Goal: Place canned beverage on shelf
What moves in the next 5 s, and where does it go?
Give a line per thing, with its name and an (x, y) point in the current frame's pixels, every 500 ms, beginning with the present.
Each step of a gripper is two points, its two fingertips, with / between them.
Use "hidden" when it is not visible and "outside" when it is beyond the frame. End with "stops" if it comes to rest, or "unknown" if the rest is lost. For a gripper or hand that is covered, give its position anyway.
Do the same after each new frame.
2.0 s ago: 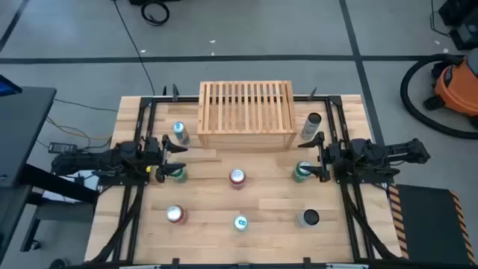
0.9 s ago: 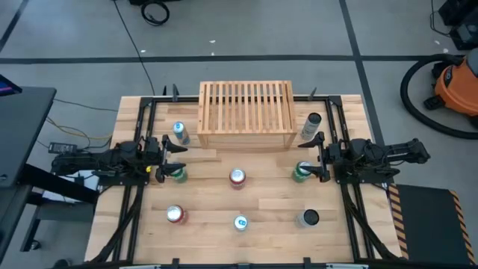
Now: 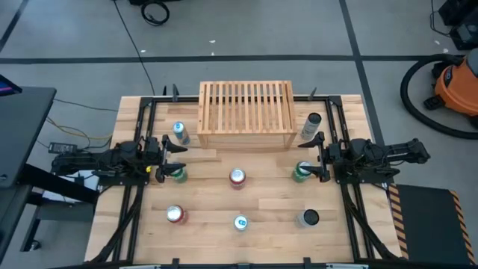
robot's left gripper: (188, 151)/(187, 165) (188, 151)/(187, 165) (187, 146)/(186, 162) (186, 143)/(186, 158) (187, 145)/(187, 159) (186, 146)/(185, 161) (197, 143)/(197, 159) (213, 137)/(214, 154) (209, 128)/(210, 144) (222, 142)/(222, 158) (208, 131)/(210, 146)
robot's right gripper: (300, 167)/(298, 146) (300, 167)/(298, 146) (300, 167)/(298, 146) (300, 167)/(298, 146) (300, 166)/(298, 146) (300, 162)/(300, 141) (306, 156)/(304, 136) (310, 149)/(308, 130) stops

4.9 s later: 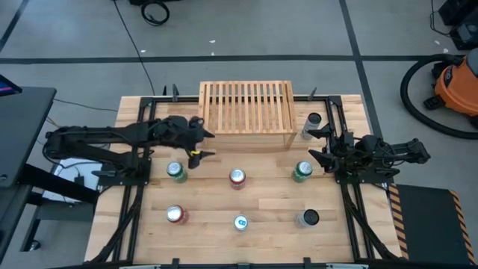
slim blue and silver can: hidden hidden hidden hidden (181, 133) (181, 133) (181, 133) (181, 133) (181, 133) (181, 133) (184, 117)
robot's left gripper: (214, 136)/(215, 152) (191, 124)/(196, 137) (178, 119)/(185, 131) (177, 120)/(185, 131) (178, 121)/(187, 131) (174, 121)/(183, 132) (175, 122)/(184, 133) (176, 125)/(184, 136) (178, 126)/(183, 134) (177, 126)/(183, 135) (177, 107)/(183, 117)

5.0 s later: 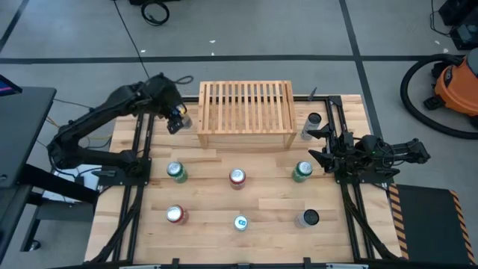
slim blue and silver can: (184, 117) (190, 93) (196, 92) (202, 90) (208, 90) stops
robot's left gripper: (177, 107)/(183, 117) (181, 83)/(187, 95) (199, 75)/(204, 86) (201, 78)/(206, 88) (204, 81)/(209, 91) stops

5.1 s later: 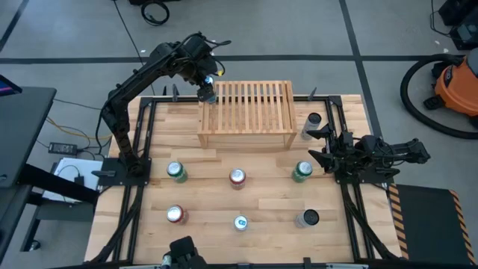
robot's left gripper: (207, 79)/(212, 91) (210, 80)/(215, 91) (209, 76)/(215, 90) (210, 68)/(217, 83) (217, 80)/(221, 95) (220, 108)/(223, 124) (219, 124)/(221, 141) (222, 127)/(226, 143) (223, 141)/(226, 158) (223, 146)/(225, 163) (223, 145)/(225, 163)
robot's right gripper: (308, 150)/(306, 132) (308, 150)/(306, 132) (308, 150)/(306, 132) (308, 150)/(306, 132) (308, 150)/(306, 132) (308, 150)/(306, 132) (310, 148)/(308, 130) (310, 148)/(308, 129) (320, 155)/(311, 135) (309, 173)/(296, 152) (285, 206)/(273, 183)

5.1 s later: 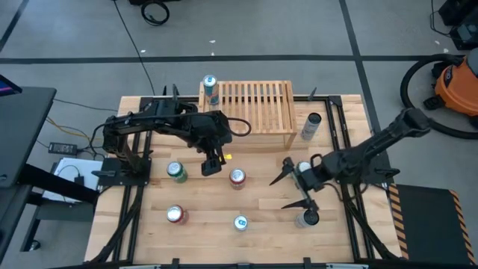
red soda can: (238, 179) (238, 179) (238, 179) (238, 179) (238, 179) (238, 179) (238, 179) (238, 179) (236, 177) (234, 175) (231, 161)
robot's left gripper: (223, 145)/(225, 163) (223, 145)/(225, 163) (223, 145)/(225, 163) (223, 145)/(225, 163) (223, 142)/(225, 160) (224, 139)/(226, 157) (223, 130)/(226, 148) (223, 131)/(226, 148) (223, 130)/(226, 148) (222, 131)/(225, 148) (219, 131)/(221, 148)
robot's right gripper: (280, 209)/(268, 186) (266, 221)/(254, 198) (257, 208)/(252, 184) (241, 191)/(240, 169) (236, 183)/(237, 163) (236, 186)/(236, 166) (237, 184)/(238, 165) (235, 186)/(236, 167) (234, 183)/(235, 167) (233, 181)/(233, 166) (227, 167)/(227, 150)

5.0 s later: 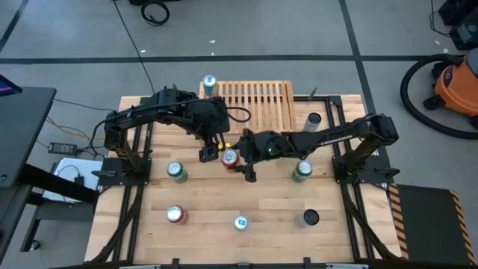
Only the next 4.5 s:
red soda can: (231, 161) (240, 127) (239, 96) (238, 94) stops
robot's left gripper: (219, 131)/(221, 148) (214, 116)/(217, 133) (209, 101)/(213, 116) stops
robot's right gripper: (227, 167)/(227, 150) (236, 131)/(238, 114) (236, 98)/(238, 83) (233, 95)/(235, 82) (235, 93)/(236, 80) (235, 94)/(235, 78) (234, 94)/(235, 76) (244, 87)/(245, 68) (278, 102)/(283, 84) (303, 108)/(317, 95)

